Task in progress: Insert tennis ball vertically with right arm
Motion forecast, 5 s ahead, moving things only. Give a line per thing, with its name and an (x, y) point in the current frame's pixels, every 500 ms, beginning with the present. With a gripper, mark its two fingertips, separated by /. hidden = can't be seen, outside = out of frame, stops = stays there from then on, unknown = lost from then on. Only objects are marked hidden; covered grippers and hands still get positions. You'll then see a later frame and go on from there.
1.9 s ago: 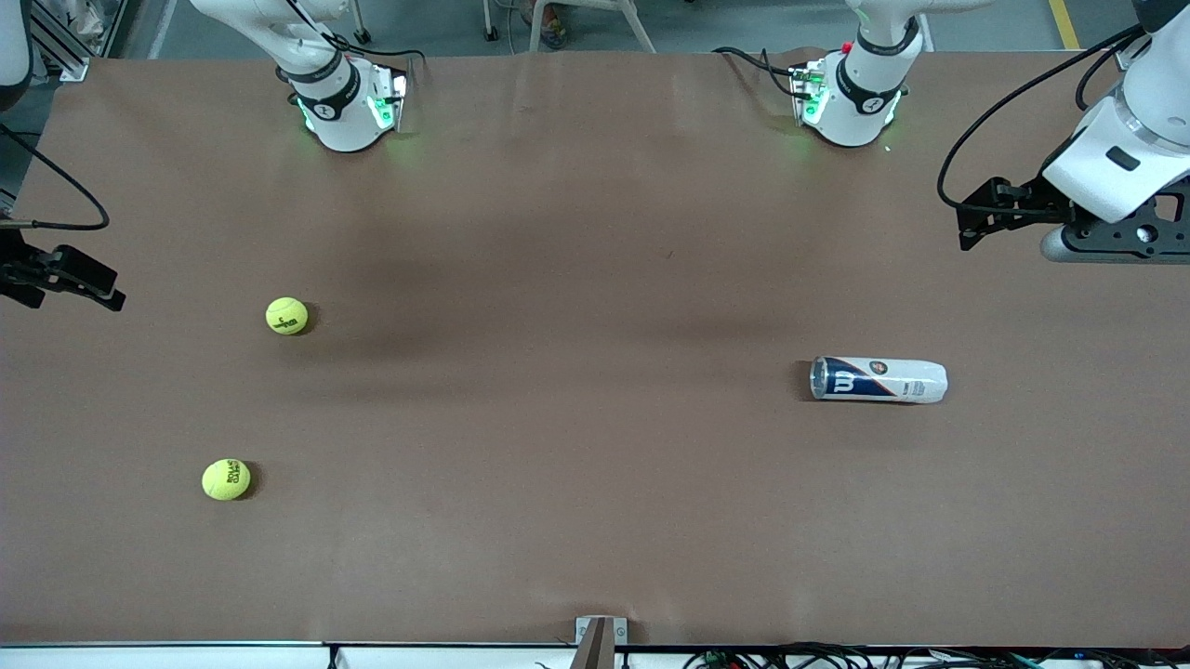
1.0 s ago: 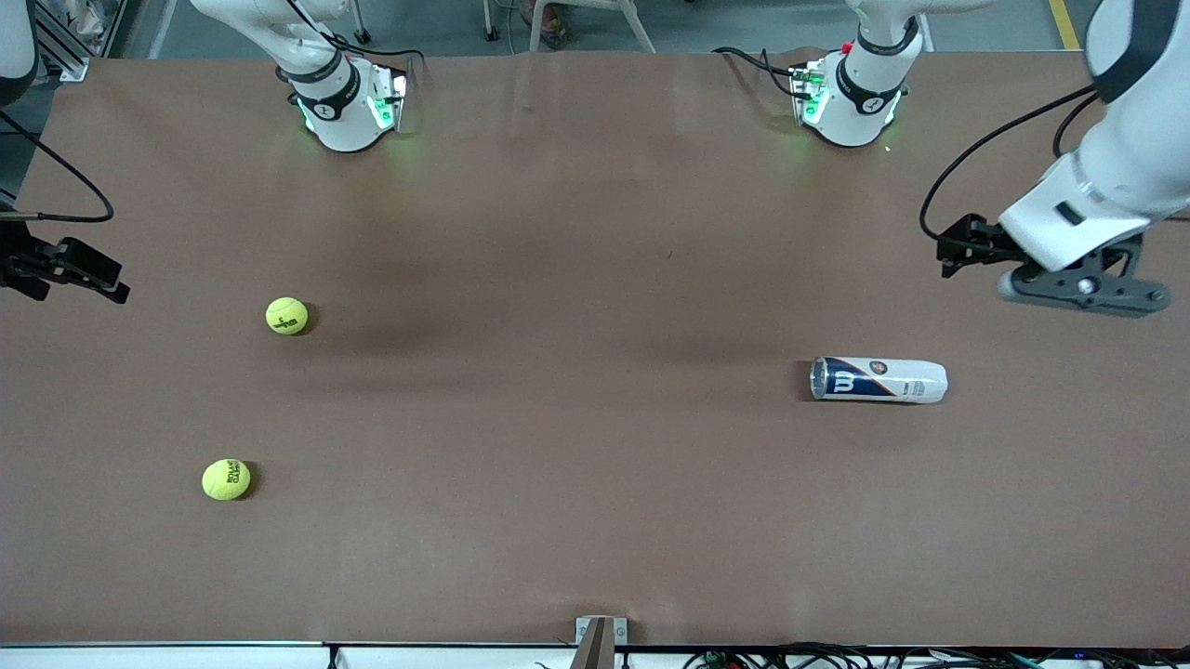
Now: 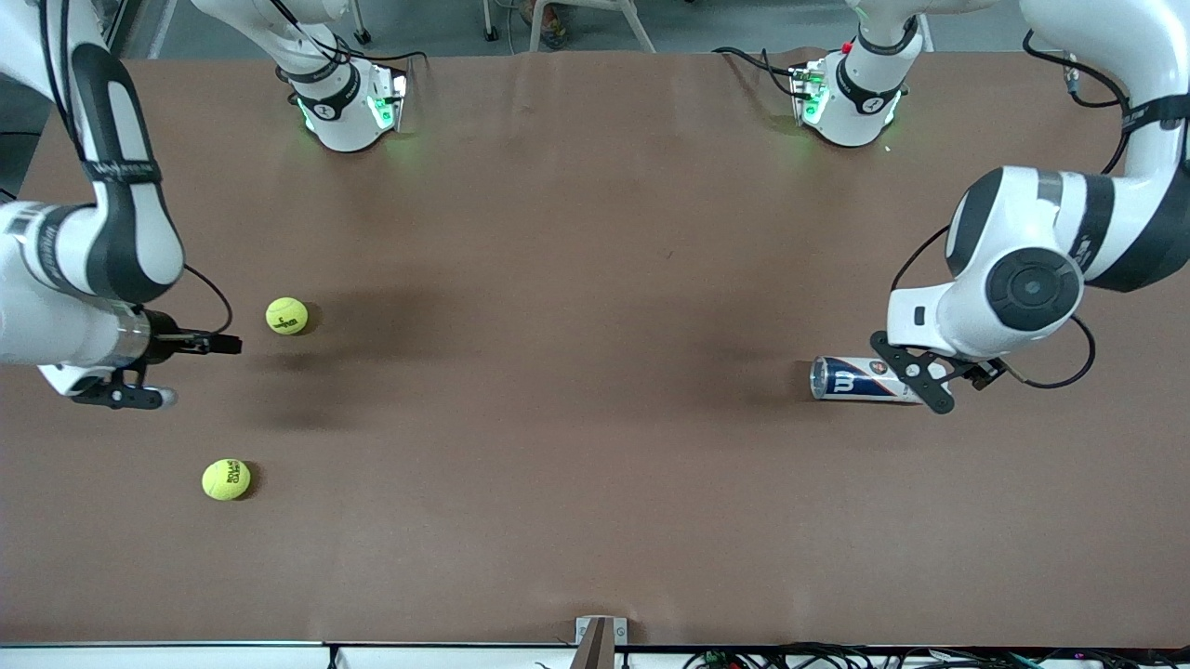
yellow tennis ball: (286, 316) (286, 316) (286, 316) (286, 315) (285, 315) (279, 320) (262, 340) (264, 355) (302, 361) (329, 364) (343, 364)
white and blue tennis ball can: (878, 379) (878, 379) (878, 379) (878, 379) (878, 379) (878, 379) (878, 379) (877, 380) (875, 383) (848, 388) (788, 394)
robot's left gripper: (910, 323)/(956, 368) (905, 339)/(932, 389) (909, 350)/(925, 402) (901, 350)/(915, 399) (897, 348)/(909, 396) (898, 352)/(908, 399) (898, 353)/(909, 397) (896, 358)/(905, 399) (895, 362)/(903, 399) (880, 371)/(886, 405) (845, 379)/(853, 415)
robot's right gripper: (182, 341)/(235, 346) (226, 330)/(274, 334) (241, 315)/(288, 319) (249, 313)/(295, 317) (257, 312)/(301, 314) (269, 310)/(299, 313) (242, 330)/(274, 332) (266, 352)/(301, 351) (308, 359)/(343, 355) stops

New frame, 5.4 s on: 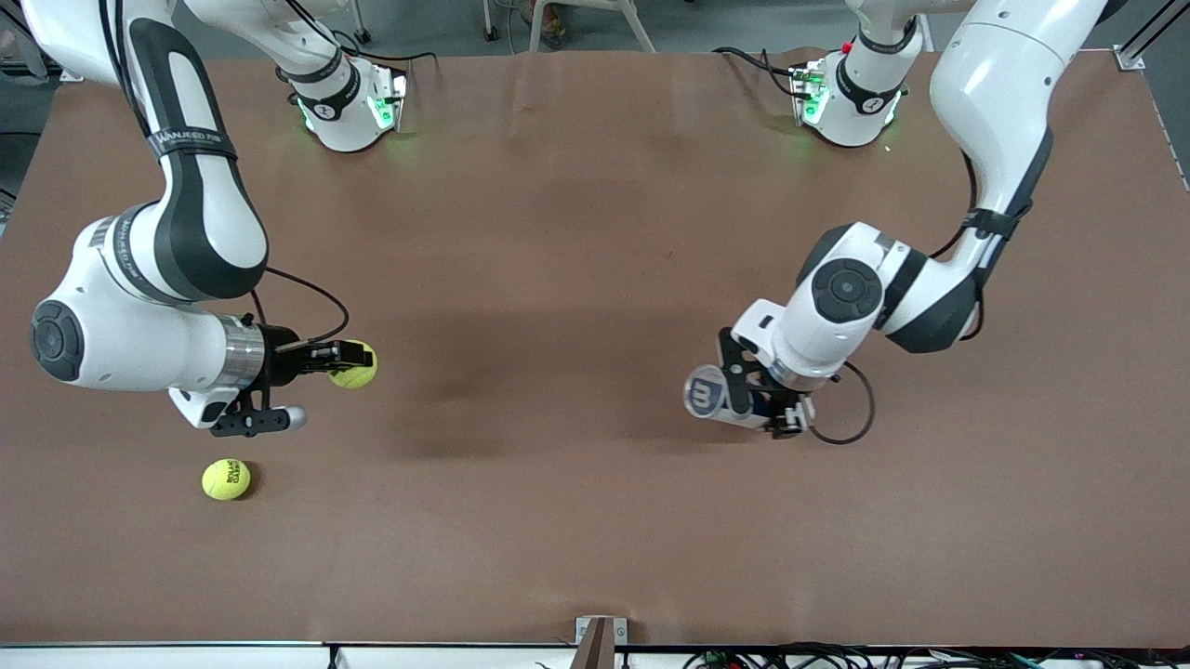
yellow tennis ball: (353, 364) (381, 362) (425, 347) (460, 334) (488, 327) (505, 328) (516, 329) (525, 335) (534, 343) stops
white and blue tennis ball can: (740, 400) (621, 391) (554, 355) (540, 347) stops
robot's left gripper: (759, 389)/(768, 426) (630, 390)/(638, 425) (548, 352)/(560, 385) (532, 342)/(547, 373) stops
robot's right gripper: (338, 364)/(371, 359) (365, 363)/(395, 358) (411, 347)/(443, 346) (451, 328)/(484, 327) (478, 323)/(512, 320) (487, 328)/(521, 326) (497, 327)/(531, 325) (504, 324)/(539, 321) (486, 330)/(536, 330) (275, 405)/(325, 414) (197, 461)/(251, 462)

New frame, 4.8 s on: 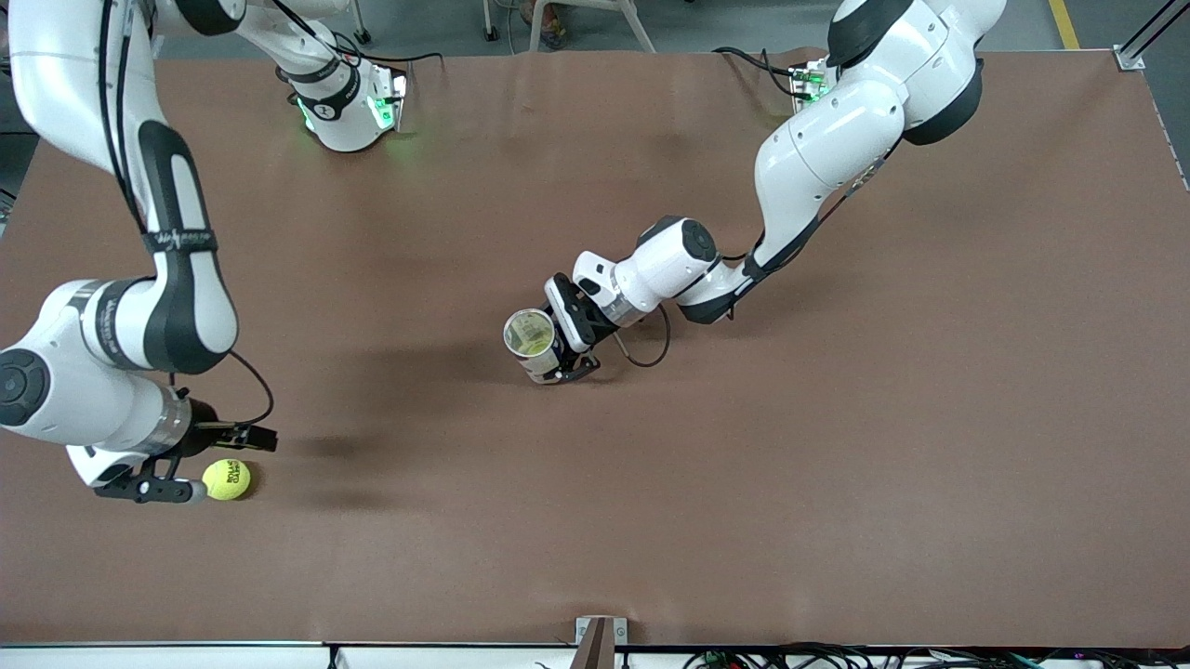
yellow tennis ball: (227, 479) (227, 479) (227, 479) (227, 479) (227, 479) (233, 475) (261, 453) (377, 385) (499, 327) (521, 318) (528, 336)
robot's right gripper: (216, 441)/(270, 445) (199, 472)/(254, 470) (176, 489)/(233, 483) (177, 496)/(233, 490) (183, 492)/(238, 487) (199, 490)/(235, 486) (224, 481)/(260, 475) (369, 383)/(404, 388) (498, 324)/(533, 335) (501, 322)/(534, 334) (485, 322)/(534, 338)

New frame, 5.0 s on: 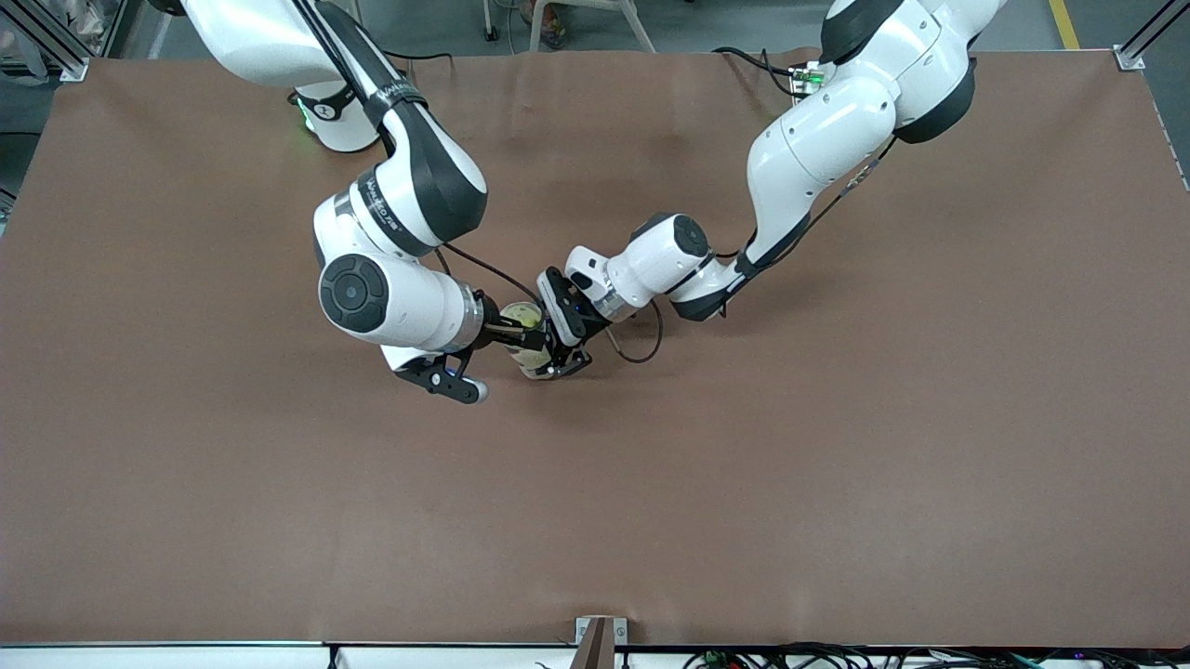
robot's left gripper: (526, 335)/(541, 371) (526, 330)/(545, 373) (543, 339)/(562, 382) (569, 346)/(587, 389) (616, 348)/(643, 390) (671, 355)/(722, 382) (800, 341)/(868, 351) (918, 312)/(998, 312) (977, 261)/(1065, 266) (980, 213)/(1063, 220) (970, 188)/(1052, 192)
robot's right gripper: (486, 322)/(535, 338) (376, 343)/(433, 364) (167, 336)/(230, 349) (26, 321)/(103, 324) (15, 311)/(98, 312) (26, 289)/(107, 290) (42, 265)/(119, 268) stops

